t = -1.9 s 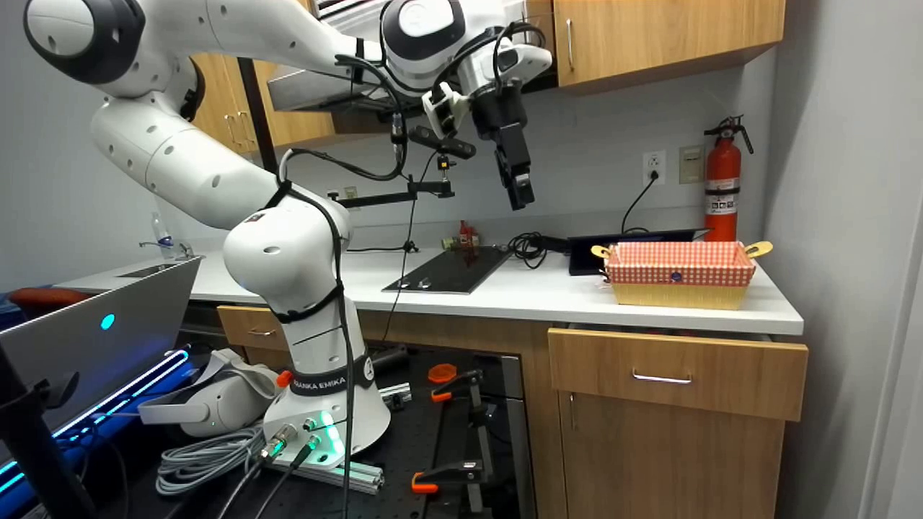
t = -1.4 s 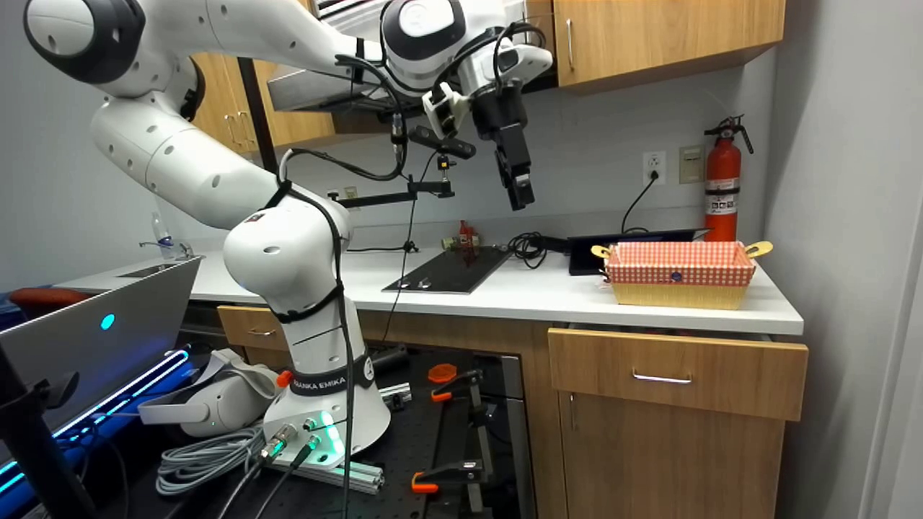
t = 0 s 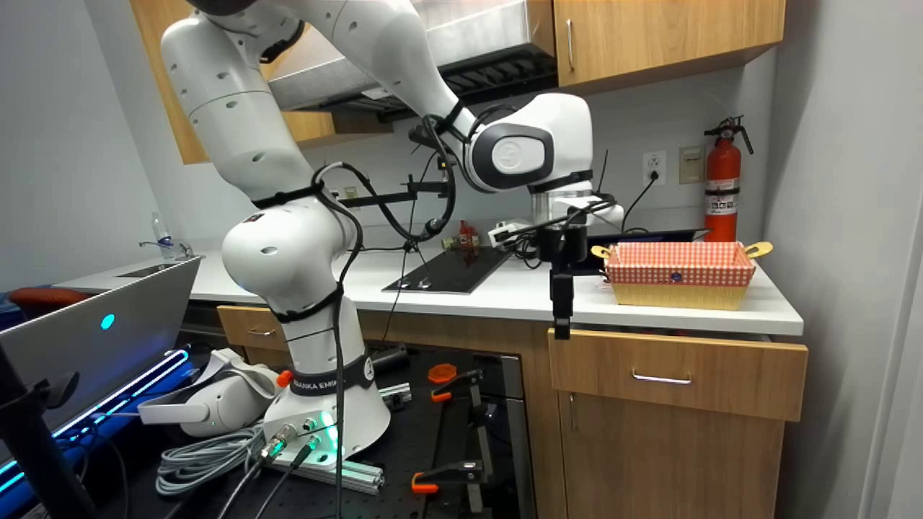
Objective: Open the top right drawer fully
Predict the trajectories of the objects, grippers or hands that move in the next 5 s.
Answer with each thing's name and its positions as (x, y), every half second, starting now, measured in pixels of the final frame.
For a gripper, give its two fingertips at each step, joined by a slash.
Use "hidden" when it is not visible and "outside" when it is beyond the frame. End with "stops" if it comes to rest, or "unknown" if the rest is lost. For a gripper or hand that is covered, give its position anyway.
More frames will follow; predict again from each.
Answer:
gripper: (563, 336)/(561, 317) (574, 349)/(571, 328) (575, 353)/(573, 331) (606, 351)/(606, 329) (639, 356)/(641, 334) (657, 359)/(661, 336) (654, 358)/(665, 333) (649, 354)/(661, 330) (645, 358)/(656, 333) (648, 371)/(658, 345) (665, 379)/(671, 352)

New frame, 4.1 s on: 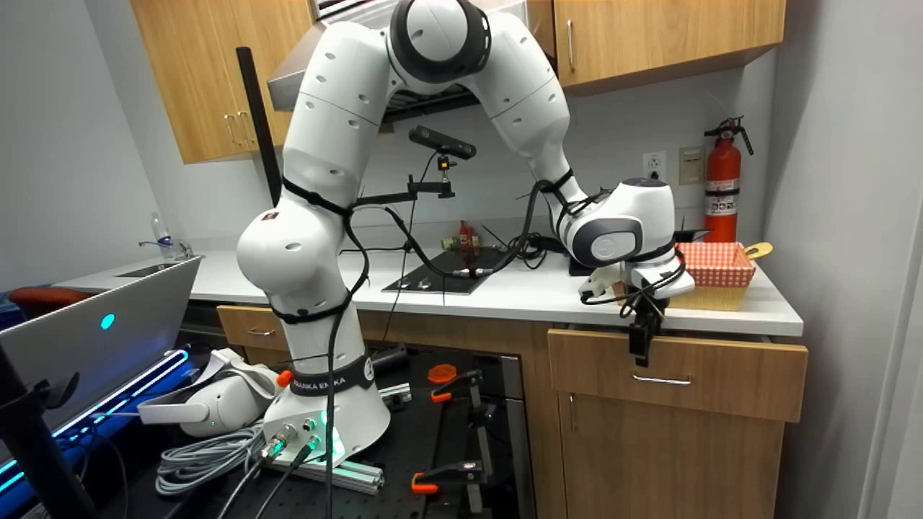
wooden drawer with metal handle: (674, 371) (675, 376) (677, 382) (679, 390) (682, 405) (685, 421) (687, 434) stops
gripper: (643, 363)/(654, 337) (651, 374)/(660, 348) (672, 381)/(676, 353) (682, 403)/(680, 374) (690, 422)/(683, 394) (697, 454)/(681, 426) (701, 477)/(675, 450) (712, 497)/(679, 470) (732, 455)/(701, 428) (703, 364)/(683, 338) (682, 304)/(662, 277)

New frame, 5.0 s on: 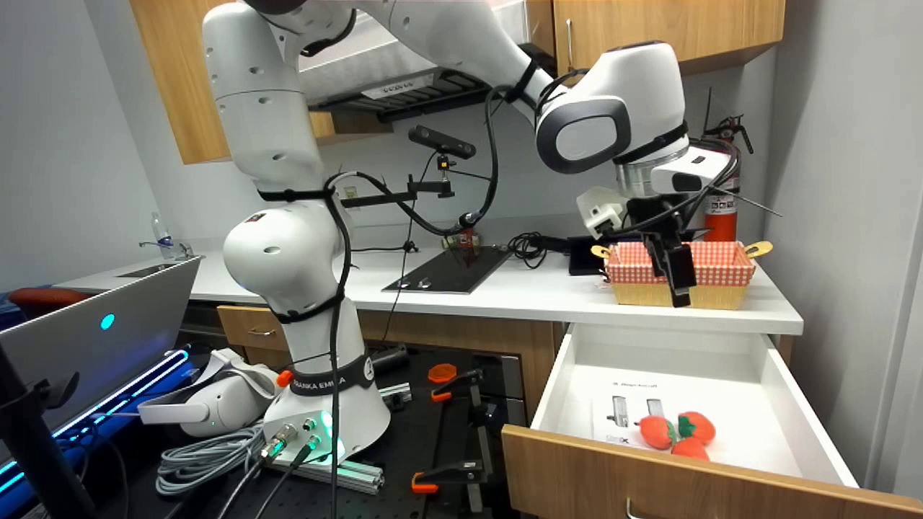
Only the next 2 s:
gripper: (682, 304)/(662, 277) (675, 286)/(654, 258) stops

